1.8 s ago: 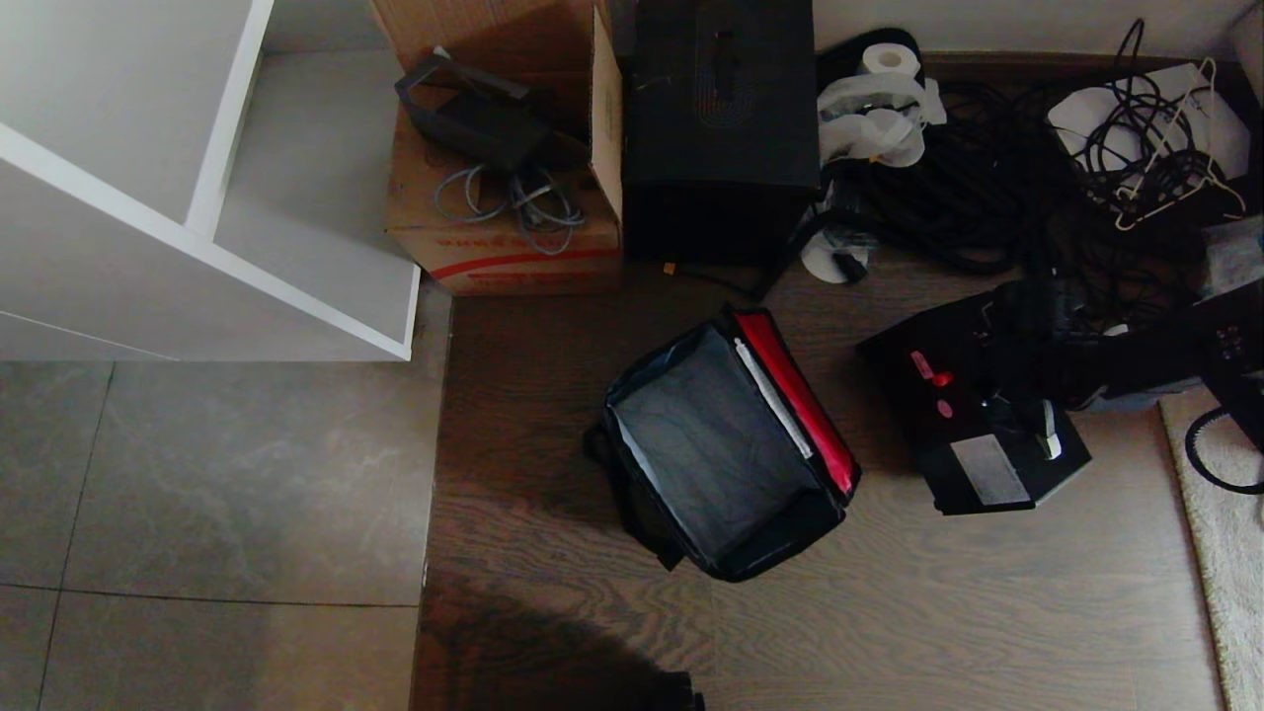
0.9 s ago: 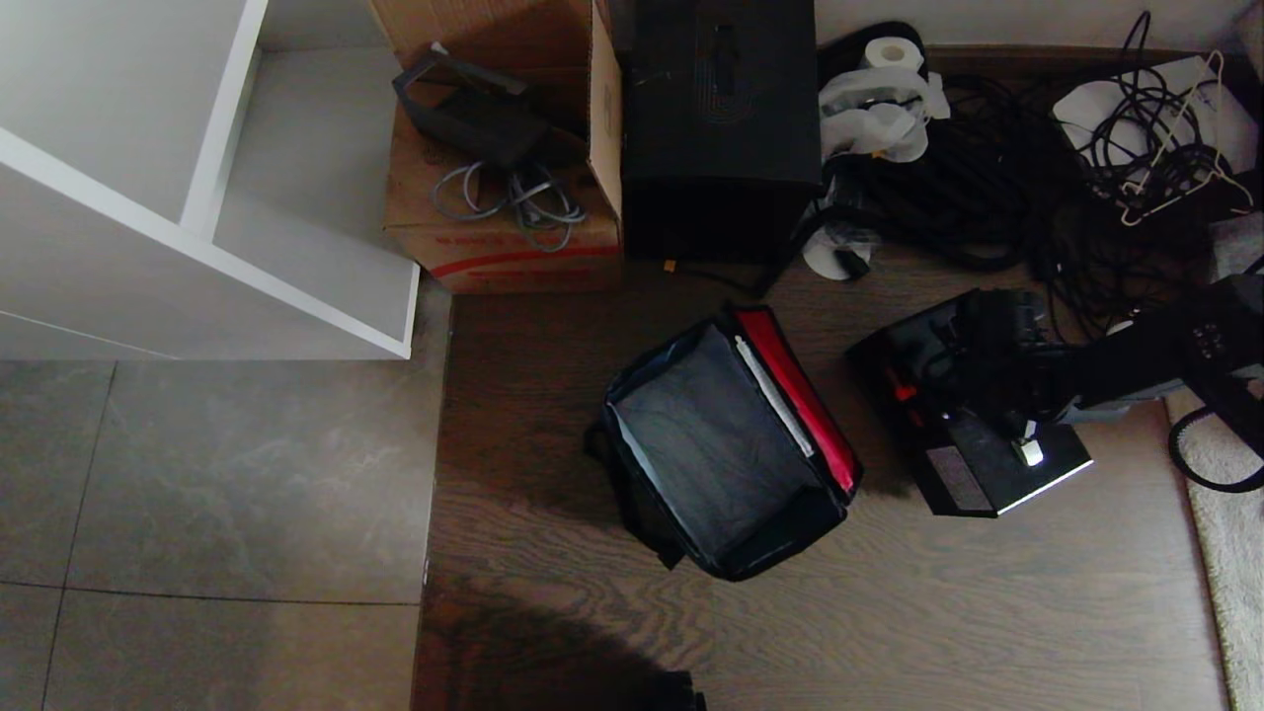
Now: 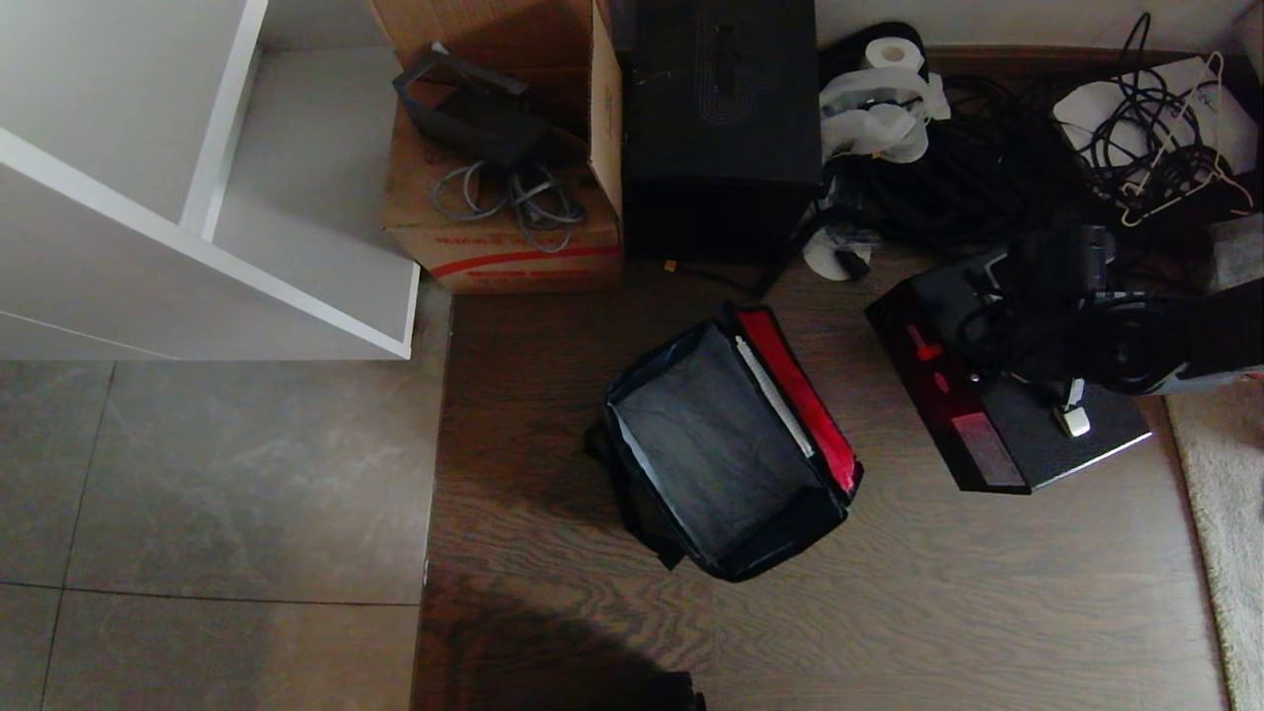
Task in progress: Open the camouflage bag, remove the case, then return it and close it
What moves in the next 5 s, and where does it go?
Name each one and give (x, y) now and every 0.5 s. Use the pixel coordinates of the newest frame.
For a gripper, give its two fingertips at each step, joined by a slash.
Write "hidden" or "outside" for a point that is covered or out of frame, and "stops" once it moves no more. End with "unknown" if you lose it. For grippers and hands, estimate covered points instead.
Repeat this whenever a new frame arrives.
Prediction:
black case with handle: (1001, 367) (978, 369) (966, 367) (956, 365) (955, 375) (966, 404) (961, 411) (955, 411) stops
robot's right gripper: (1082, 320)/(1093, 315) (1059, 321)/(1070, 316) (1032, 311)/(1043, 306) (1027, 309)/(1039, 304) (1020, 319)/(1032, 314) (1028, 360)/(1039, 355) (1011, 371)/(1021, 367) (1006, 379)/(1015, 376) (1001, 382)/(1009, 379) (985, 389)/(1022, 377) (988, 382)/(1040, 364)

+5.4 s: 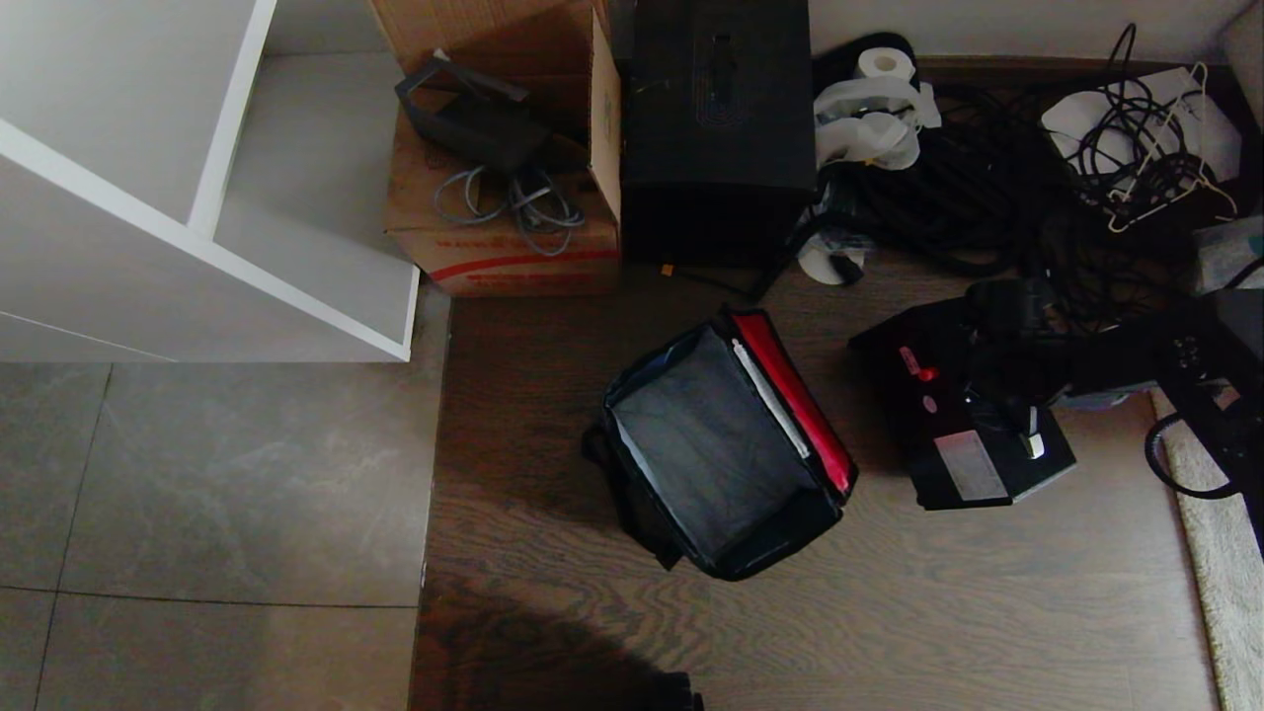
black case with handle: (962, 401) (966, 399) (963, 401) (960, 403) (960, 405) (952, 381) (942, 372) stops
robot's right gripper: (1002, 375)/(1061, 355) (1011, 376)/(1073, 353) (1018, 379)/(1083, 354) (1027, 378)/(1048, 371) (1028, 362)/(1038, 359) (1021, 339)/(1031, 336) (1019, 321)/(1029, 317) (1013, 311)/(1024, 306) stops

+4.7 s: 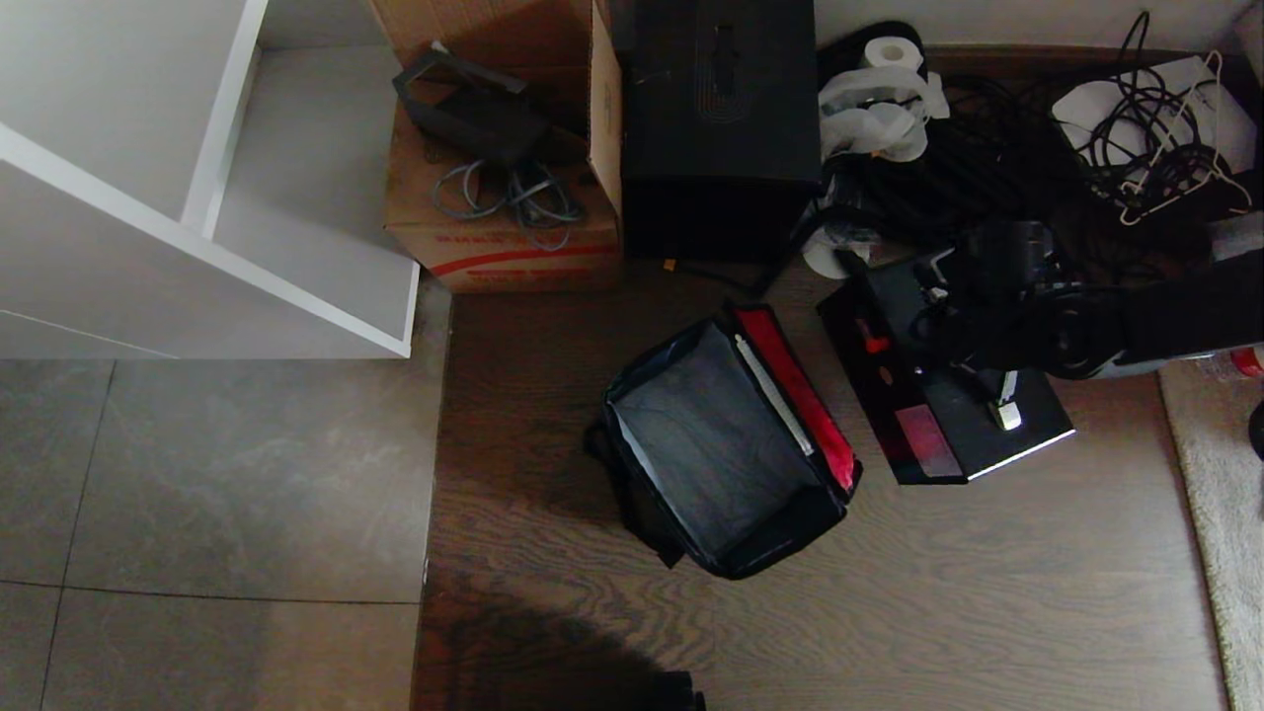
black case with handle: (944, 367) (945, 364) (935, 355) (938, 355) (941, 353) (926, 337) (886, 335) (846, 348) (800, 375) (762, 400) (745, 413)
camouflage bag with red lining: (729, 444) (729, 441) (726, 406) stops
robot's right gripper: (1006, 311)/(1017, 306) (1007, 310)/(1017, 305) (1006, 310)/(1016, 306) (1005, 308)/(1016, 304) (999, 293)/(1010, 288) (987, 273)/(999, 267) (936, 277)/(948, 271) (894, 284)/(906, 278) (831, 302)/(844, 295) (774, 333)/(786, 326) (752, 347)/(764, 340)

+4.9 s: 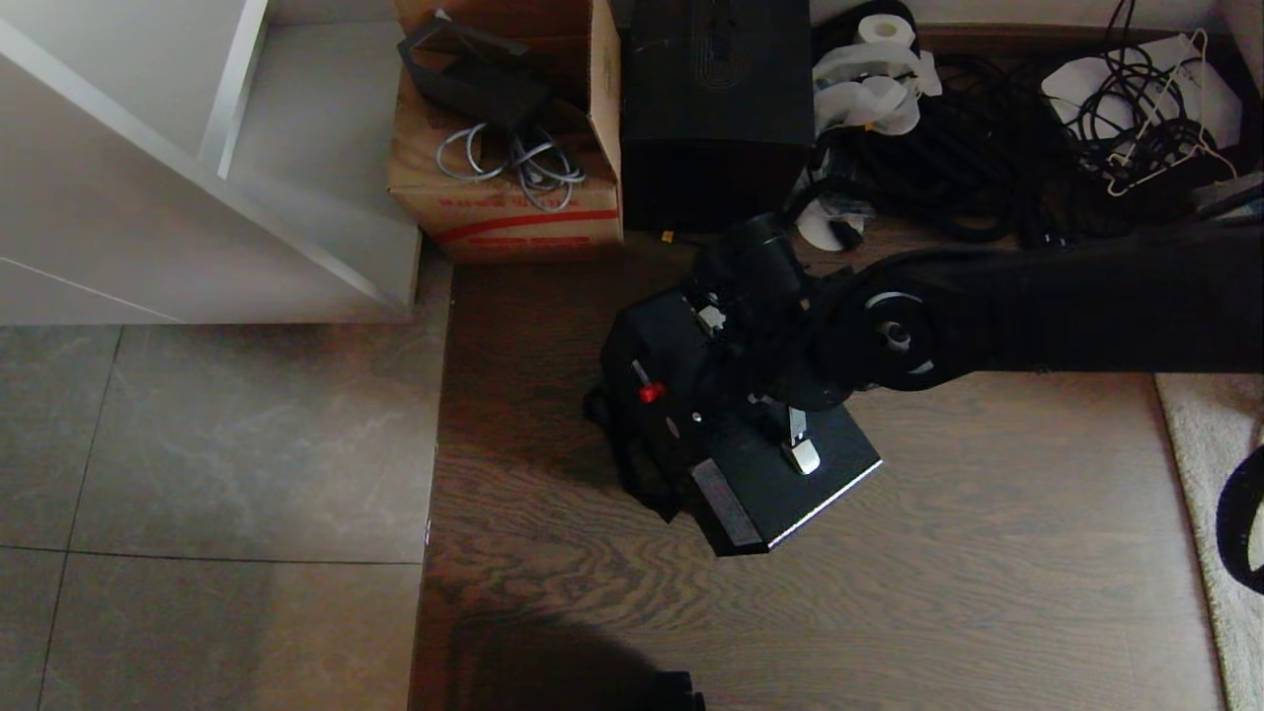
black case with handle: (745, 413) (746, 411) (748, 408) (752, 408) (761, 410) (772, 409) (784, 406) (796, 402) stops
camouflage bag with red lining: (725, 401) (727, 401) (729, 401) (737, 401) (755, 402) (772, 403) (787, 402) (803, 401) stops
robot's right gripper: (754, 348)/(765, 341) (756, 330)/(768, 324) (756, 331)/(768, 325) (757, 343)/(769, 338) (765, 355)/(777, 349) (800, 362)/(811, 357) (822, 364)/(833, 359) (802, 380)/(841, 363) (777, 388)/(842, 356) (833, 379)/(907, 347) (933, 416)/(943, 412)

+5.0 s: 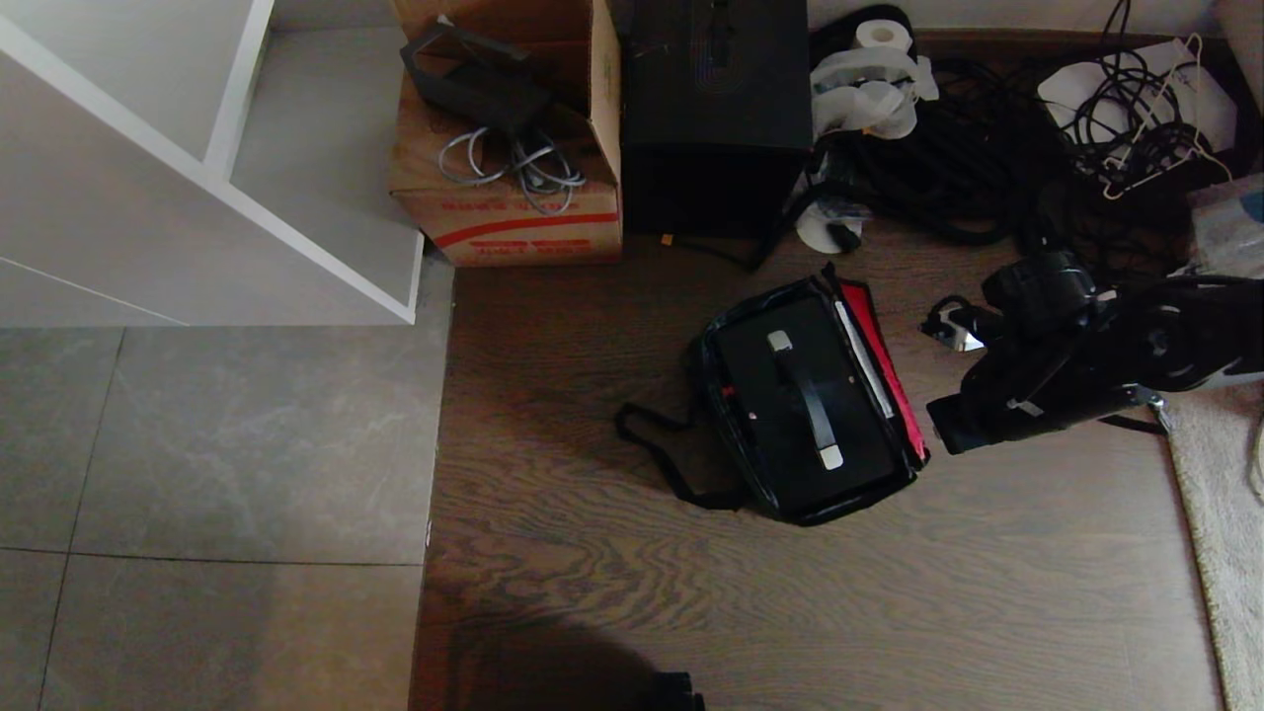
robot's right gripper: (933, 416)/(943, 412) (945, 458)/(947, 457) (888, 460)/(889, 461) (863, 452)/(864, 453) (875, 461)/(887, 465) (880, 475)/(932, 489) (851, 477)/(918, 497) (841, 472)/(912, 495) (838, 478)/(911, 500) (855, 486)/(889, 496) (866, 485)/(869, 486)

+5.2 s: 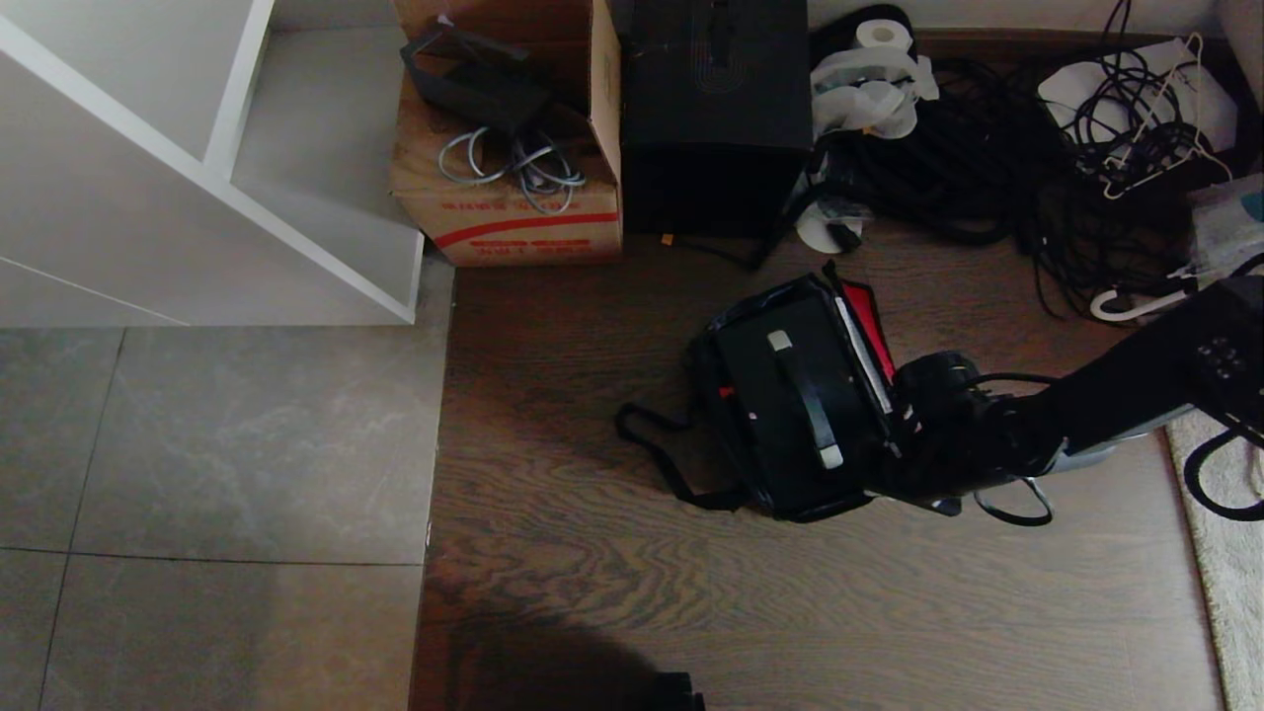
robot's right gripper: (869, 477)/(872, 477) (883, 459)/(884, 459) (865, 469)/(880, 472) (853, 463)/(905, 475) (910, 445)/(977, 449) (983, 485)/(1044, 453) (979, 471)/(1034, 424) (964, 449)/(1007, 391) (940, 463)/(981, 407) (924, 443)/(968, 392) (920, 430)/(956, 390)

